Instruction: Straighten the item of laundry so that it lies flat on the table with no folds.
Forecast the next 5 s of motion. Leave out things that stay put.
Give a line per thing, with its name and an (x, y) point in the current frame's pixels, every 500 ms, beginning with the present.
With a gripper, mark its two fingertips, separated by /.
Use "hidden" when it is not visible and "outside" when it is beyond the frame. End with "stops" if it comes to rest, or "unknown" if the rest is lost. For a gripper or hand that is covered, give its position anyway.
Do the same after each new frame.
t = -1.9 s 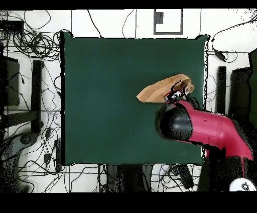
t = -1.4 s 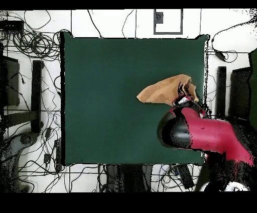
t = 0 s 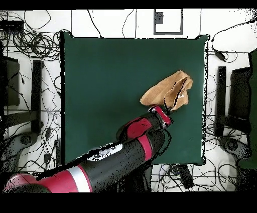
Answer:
tan towel: (169, 92) (171, 97) (171, 112) (171, 116) (170, 115) (169, 115) (169, 115) (170, 115) (170, 115) (171, 117) (172, 119)
gripper: (173, 109)/(173, 109) (175, 123)/(175, 123) (180, 142)/(180, 142) (182, 147)/(182, 147) (173, 145)/(173, 145) (169, 142)/(169, 142) (172, 143)/(172, 143) (173, 147)/(173, 147) (174, 146)/(174, 146) (172, 148)/(174, 153) (169, 147)/(172, 155)

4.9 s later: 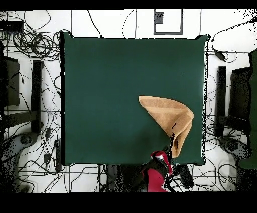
gripper: (170, 147)/(172, 155) (170, 148)/(173, 155) (168, 153)/(170, 162) (181, 140)/(184, 148) (195, 119)/(200, 128) (203, 103)/(208, 111) (207, 98)/(213, 106) (204, 97)/(211, 104) (202, 92)/(208, 99) (201, 89)/(206, 96) (200, 88)/(204, 95)

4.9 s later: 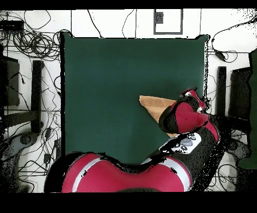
gripper: (200, 88)/(205, 95) (198, 84)/(203, 91) (197, 81)/(201, 88) (189, 77)/(193, 85) (185, 78)/(189, 85) (180, 83)/(184, 90) (181, 89)/(185, 96) (189, 90)/(193, 98) (190, 91)/(194, 99) (185, 95)/(189, 102) (185, 100)/(189, 107)

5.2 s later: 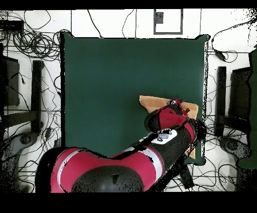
gripper: (185, 101)/(189, 108) (189, 102)/(193, 109) (192, 103)/(196, 110) (190, 104)/(195, 111) (189, 106)/(194, 112) (192, 106)/(196, 113) (194, 108)/(198, 114) (196, 110)/(197, 112) (196, 111)/(196, 111) stops

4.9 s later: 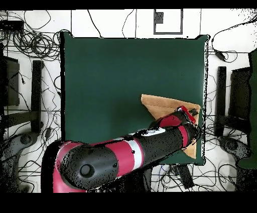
tan towel: (177, 119) (177, 119) (177, 120) (177, 119) (178, 118) (177, 117) (176, 118) (175, 119) (173, 121) (171, 125) (169, 125)
gripper: (197, 110)/(197, 110) (198, 110)/(198, 110) (195, 112)/(195, 112) (195, 110)/(195, 110) (195, 106)/(195, 106) (191, 106)/(191, 106) (184, 111)/(184, 111) (175, 115)/(175, 115) (167, 121)/(167, 121) (161, 125)/(161, 125) (157, 126)/(157, 126)

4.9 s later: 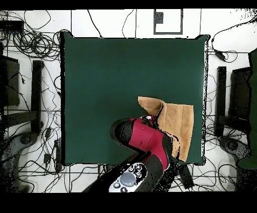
tan towel: (170, 125) (167, 126) (162, 126) (161, 126) (162, 126) (161, 126) (160, 126) (158, 126) stops
gripper: (159, 126)/(159, 126) (150, 128)/(150, 128) (142, 129)/(142, 129) (142, 128)/(142, 128) (145, 129)/(145, 129) (143, 132)/(143, 132) (137, 132)/(137, 132) (129, 128)/(132, 136) (127, 130)/(130, 137) (145, 135)/(148, 143) (163, 134)/(166, 142)

